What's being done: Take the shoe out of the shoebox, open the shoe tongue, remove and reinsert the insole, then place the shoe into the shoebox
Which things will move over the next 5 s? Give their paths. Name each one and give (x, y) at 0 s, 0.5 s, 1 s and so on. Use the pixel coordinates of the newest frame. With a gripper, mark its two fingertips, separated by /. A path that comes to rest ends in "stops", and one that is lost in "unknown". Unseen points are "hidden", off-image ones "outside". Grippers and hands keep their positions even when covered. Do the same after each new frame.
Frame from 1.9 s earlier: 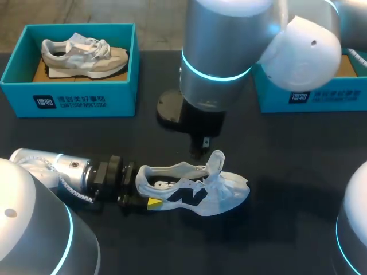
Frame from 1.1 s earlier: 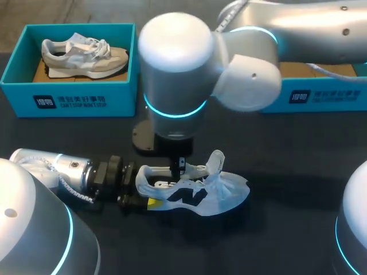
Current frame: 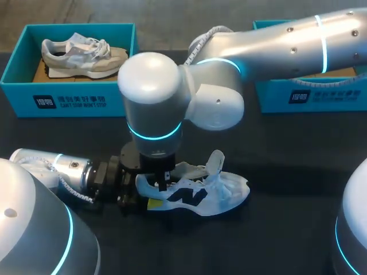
robot's right gripper: (163, 182)/(163, 182) (175, 183)/(175, 183) (185, 184)/(185, 184) (192, 184)/(192, 177) (193, 187)/(194, 180) (191, 189)/(192, 180) (190, 193)/(191, 185) (188, 200)/(189, 194) (187, 199)/(188, 197) (187, 194)/(187, 193) (191, 190)/(191, 189)

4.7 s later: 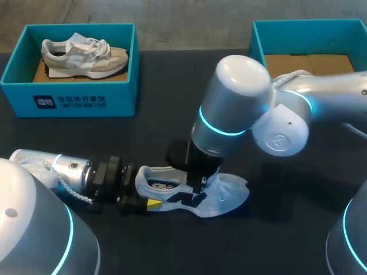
robot's right gripper: (188, 191)/(188, 191) (193, 189)/(193, 189) (192, 191)/(192, 184) (186, 187)/(186, 179) (183, 182)/(184, 174) (179, 177)/(179, 175) (176, 172)/(176, 172) (176, 168)/(176, 159) (171, 180)/(173, 158) (166, 181)/(168, 168) (170, 181)/(172, 170)

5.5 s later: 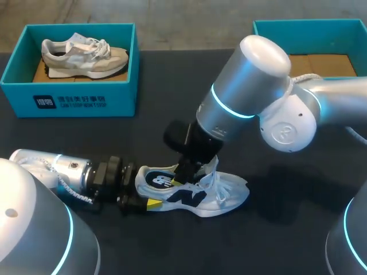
black insole with white logo: (193, 188) (193, 188) (193, 188) (193, 187) (193, 187) (193, 187) (192, 187) (189, 186) (186, 184) (179, 182) (179, 181)
robot's right gripper: (175, 184)/(177, 175) (172, 183)/(175, 175) (169, 182)/(171, 176) (163, 181)/(165, 174) (163, 182)/(164, 176) (164, 187)/(166, 182) (165, 186)/(166, 180) (161, 180)/(161, 179) (155, 177)/(155, 175) (149, 174)/(149, 173) (151, 180)/(151, 172)

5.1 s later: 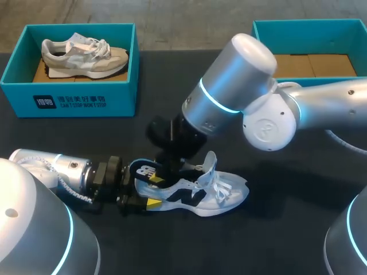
black insole with white logo: (179, 181) (179, 181) (179, 181) (176, 177) (171, 170) (166, 163) (166, 151) (169, 136) (174, 114) (190, 90) (212, 77)
robot's right gripper: (153, 181)/(153, 173) (160, 180)/(160, 173) (161, 180)/(161, 176) (160, 178)/(160, 177) (156, 167)/(156, 166) (156, 163)/(156, 162) (141, 134)/(141, 133) (154, 122)/(154, 121) (152, 90)/(152, 89) (176, 69)/(176, 68) (201, 58)/(201, 57)

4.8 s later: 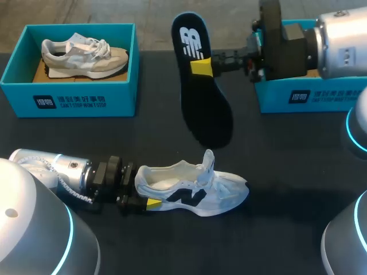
black insole with white logo: (203, 83) (223, 70) (249, 69) (273, 80) (282, 93) (277, 104) (277, 108) stops
robot's left gripper: (165, 179)/(161, 201) (165, 179)/(161, 201) (165, 179)/(161, 201) (165, 179)/(161, 201) (165, 179)/(161, 201) (165, 179)/(161, 201) (165, 179)/(161, 201) (156, 177)/(151, 202) (135, 174)/(131, 199) (122, 165)/(117, 191) (129, 152)/(129, 178)
robot's right gripper: (192, 67)/(192, 67) (220, 29)/(220, 29) (245, 45)/(245, 44) (269, 56)/(269, 55) (278, 74)/(278, 73) (273, 83)/(273, 83) (273, 89)/(272, 88) stops

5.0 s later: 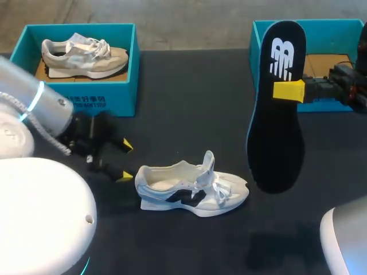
white sneaker with black logo: (193, 189) (193, 189) (193, 189) (193, 189) (193, 189) (193, 189) (193, 189) (188, 184) (182, 178) (170, 171) (166, 176)
robot's left gripper: (130, 152)/(130, 177) (139, 147)/(139, 175) (152, 148)/(152, 176) (160, 151)/(159, 178) (166, 150)/(165, 177) (176, 152)/(175, 178) (180, 165)/(180, 176) (181, 171)/(181, 172) (174, 160)/(173, 162) (169, 150)/(167, 151) (170, 157)/(168, 157)

